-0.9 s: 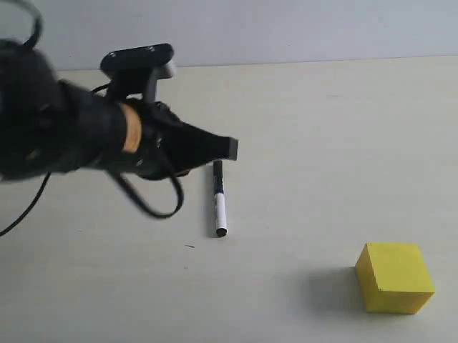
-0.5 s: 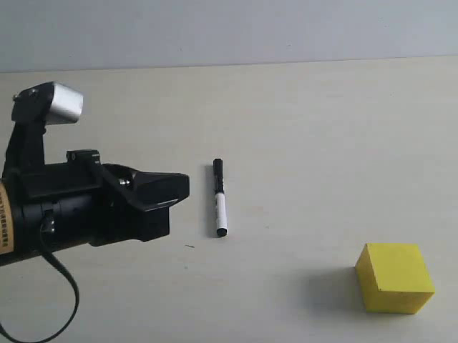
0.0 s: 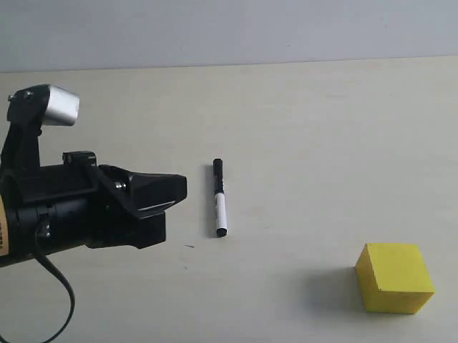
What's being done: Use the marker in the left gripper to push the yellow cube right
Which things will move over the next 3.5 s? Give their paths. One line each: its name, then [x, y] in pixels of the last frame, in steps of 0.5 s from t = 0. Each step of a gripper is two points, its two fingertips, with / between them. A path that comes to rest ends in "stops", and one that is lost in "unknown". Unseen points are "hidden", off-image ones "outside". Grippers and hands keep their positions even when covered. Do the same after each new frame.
robot's left gripper: [185, 189]/[185, 190] [132, 188]/[132, 188] outside outside outside outside stops

